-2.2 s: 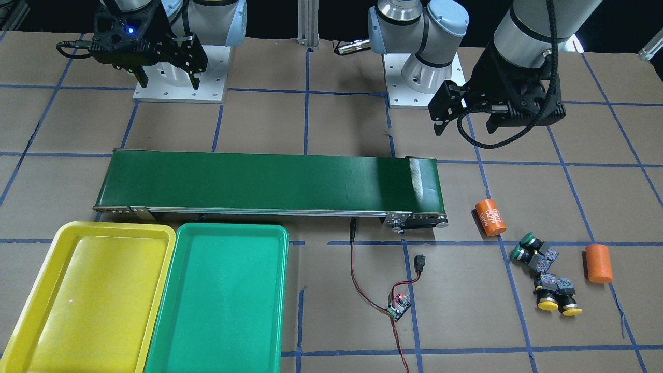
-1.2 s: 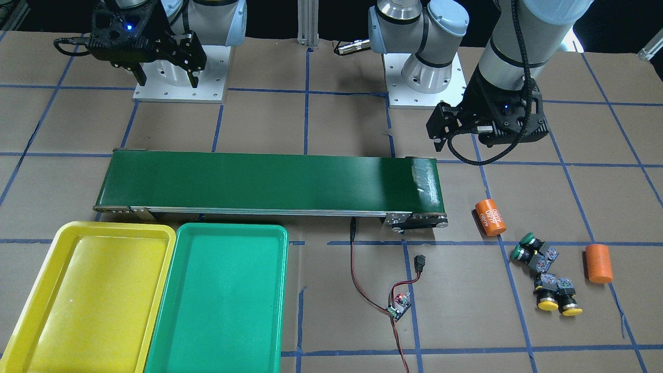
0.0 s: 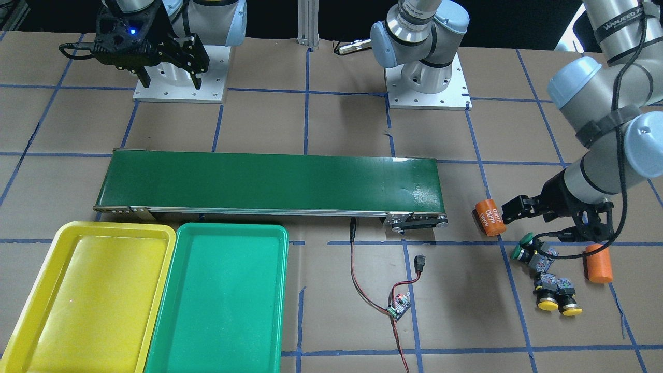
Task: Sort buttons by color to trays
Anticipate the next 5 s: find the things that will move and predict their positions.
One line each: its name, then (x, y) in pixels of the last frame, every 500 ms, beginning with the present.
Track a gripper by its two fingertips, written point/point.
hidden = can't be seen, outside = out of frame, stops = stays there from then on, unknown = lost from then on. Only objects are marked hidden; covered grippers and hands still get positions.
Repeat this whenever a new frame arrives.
orange cylinder with white print: (490, 218) (490, 218) (491, 218) (485, 214) (472, 207) (425, 182) (404, 179) (396, 177) (389, 175) (382, 175) (375, 175)
robot's left gripper: (541, 217)/(504, 219) (513, 226)/(480, 228) (501, 220)/(476, 222) (503, 222)/(484, 219) (469, 210)/(451, 197) (427, 187)/(416, 171) (411, 188)/(402, 171) (413, 194)/(394, 165) (465, 197)/(438, 166) (539, 229)/(512, 195) (612, 253)/(577, 225)

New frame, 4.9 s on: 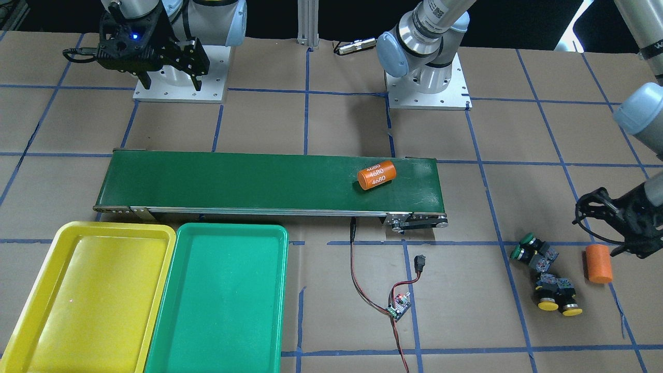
orange cylinder with white print: (376, 175) (370, 175) (363, 175) (356, 175) (348, 175) (340, 175) (333, 174) (326, 174) (319, 174) (312, 174) (305, 174)
plain orange cylinder: (598, 263) (598, 263) (596, 262) (578, 249) (560, 235) (486, 207) (420, 185) (402, 180) (389, 178) (382, 177) (375, 178)
robot's left gripper: (606, 252)/(572, 223) (631, 264)/(595, 243) (615, 270)/(580, 254) (606, 269)/(587, 260) (596, 251)/(575, 240) (486, 209)/(470, 194) (423, 185)/(412, 169) (415, 187)/(399, 162) (435, 182)/(412, 153) (516, 194)/(484, 167) (561, 241)/(532, 209)

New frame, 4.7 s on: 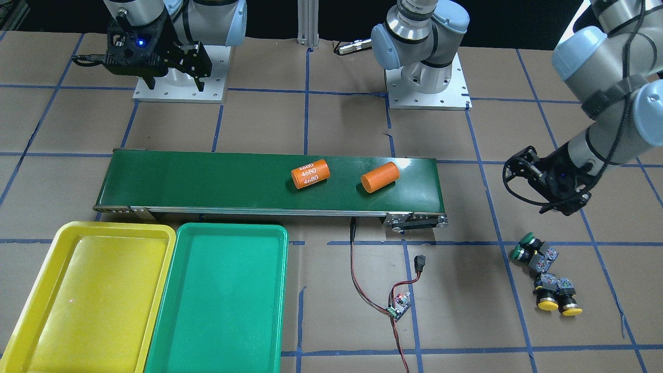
orange cylinder with white print: (310, 174) (303, 174) (296, 174) (289, 173) (282, 173) (275, 173) (268, 173) (262, 174) (254, 175) (248, 175) (241, 175)
plain orange cylinder: (379, 177) (373, 178) (367, 178) (360, 178) (353, 177) (347, 177) (340, 177) (333, 177) (326, 177) (319, 177) (313, 176)
robot's left gripper: (538, 209)/(506, 182) (564, 252)/(538, 219) (557, 270)/(538, 235) (549, 274)/(534, 238) (544, 272)/(533, 236) (534, 271)/(525, 236) (532, 272)/(524, 238) (527, 273)/(519, 240) (525, 273)/(516, 241) (525, 273)/(515, 241) (520, 267)/(514, 250)

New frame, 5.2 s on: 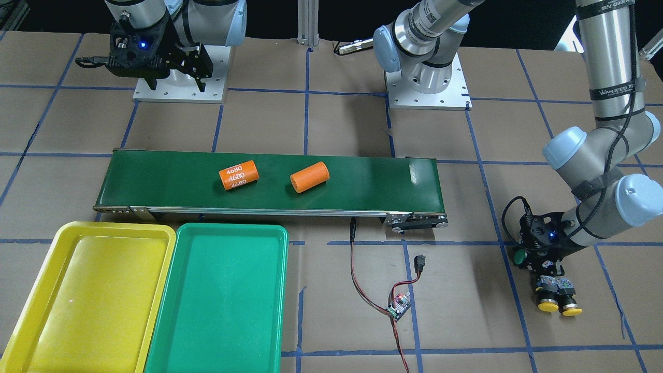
orange cylinder with white print: (238, 175) (230, 175) (222, 174) (215, 174) (207, 174) (200, 174) (191, 174) (184, 174) (178, 173) (169, 173) (160, 173)
plain orange cylinder: (310, 176) (302, 176) (294, 176) (286, 176) (279, 176) (272, 176) (265, 176) (258, 177) (251, 178) (243, 178) (234, 178)
green push button: (531, 259) (497, 236) (462, 212) (427, 189) (407, 187) (389, 185) (379, 182) (373, 181) (366, 180) (358, 180) (350, 180)
robot's left gripper: (520, 266)/(514, 250) (519, 265)/(512, 250) (486, 240)/(476, 224) (420, 197)/(409, 184) (386, 188)/(376, 176) (402, 194)/(375, 170) (483, 202)/(447, 185) (545, 220)/(511, 206) (557, 243)/(523, 226) (557, 251)/(524, 231) (555, 255)/(523, 234)

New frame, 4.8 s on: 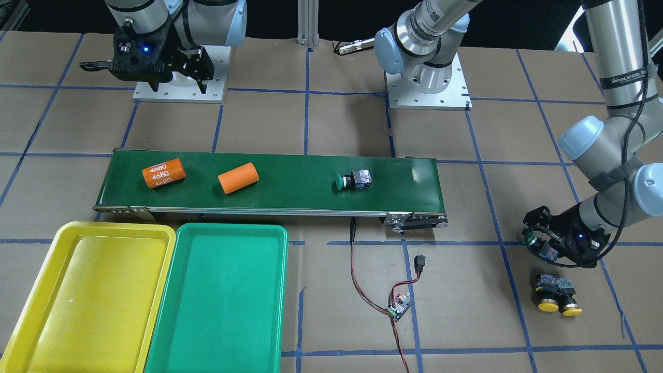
orange cylinder with white print: (164, 173) (155, 173) (148, 173) (140, 172) (133, 172) (126, 172) (119, 174) (112, 176) (103, 178) (94, 180) (65, 199)
plain orange cylinder: (237, 178) (230, 178) (222, 178) (215, 177) (207, 177) (200, 177) (193, 177) (186, 177) (178, 177) (171, 176) (165, 176)
green push button: (353, 180) (346, 180) (339, 180) (331, 180) (324, 180) (317, 180) (310, 180) (304, 179) (297, 179) (290, 179) (284, 179)
green push button: (540, 247) (540, 247) (540, 247) (540, 247) (539, 247) (534, 243) (478, 212) (428, 185) (410, 187) (393, 190) (381, 190)
robot's left gripper: (555, 253)/(523, 233) (555, 256)/(523, 235) (558, 257)/(526, 236) (560, 257)/(528, 236) (556, 258)/(525, 237) (548, 252)/(521, 235) (520, 216)/(491, 204) (440, 186)/(408, 182) (406, 176)/(377, 177) (420, 190)/(382, 189) (487, 208)/(447, 204)
robot's right gripper: (203, 91)/(159, 88) (203, 91)/(159, 88) (203, 90)/(160, 87) (204, 89)/(161, 87) (204, 89)/(161, 87) (204, 89)/(161, 87) (204, 89)/(161, 87) (204, 90)/(161, 87) (204, 90)/(161, 88) (201, 103)/(161, 91) (196, 118)/(160, 103)

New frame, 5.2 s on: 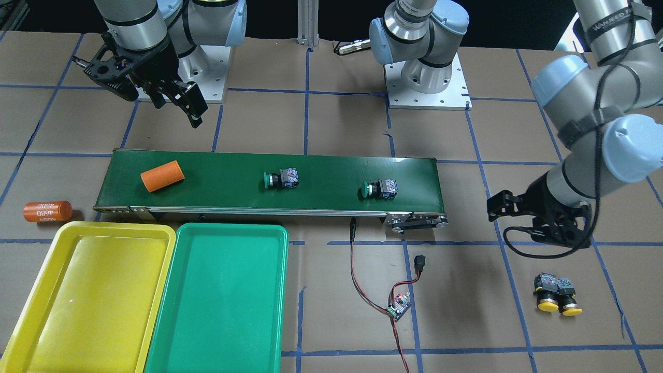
plain orange cylinder: (162, 176) (154, 176) (148, 177) (142, 178) (135, 179) (129, 179) (124, 179) (116, 179) (108, 178) (93, 182) (72, 190)
green push button: (281, 179) (273, 179) (267, 179) (260, 179) (254, 178) (248, 178) (242, 178) (229, 205) (217, 234) (212, 255) (216, 267)
green push button: (378, 190) (372, 189) (365, 189) (359, 189) (352, 189) (346, 189) (341, 189) (334, 188) (326, 188) (319, 188) (313, 188)
yellow push button: (568, 297) (568, 297) (568, 297) (568, 297) (568, 297) (570, 297) (572, 296) (509, 256) (443, 215) (405, 192) (398, 190)
robot's left gripper: (531, 225)/(491, 218) (592, 271)/(551, 261) (618, 307)/(575, 294) (612, 319)/(571, 308) (601, 316)/(563, 306) (595, 313)/(560, 305) (584, 309)/(569, 305) (576, 279)/(559, 276) (473, 221)/(456, 221) (403, 199)/(387, 198) (404, 192)/(387, 191)
robot's right gripper: (196, 125)/(163, 107) (198, 139)/(173, 115) (207, 151)/(190, 123) (246, 179)/(232, 150) (253, 188)/(241, 158) (253, 194)/(244, 163) (249, 191)/(241, 162) (246, 187)/(242, 172) (230, 219)/(225, 203) (218, 265)/(212, 243) (209, 249)/(200, 214)

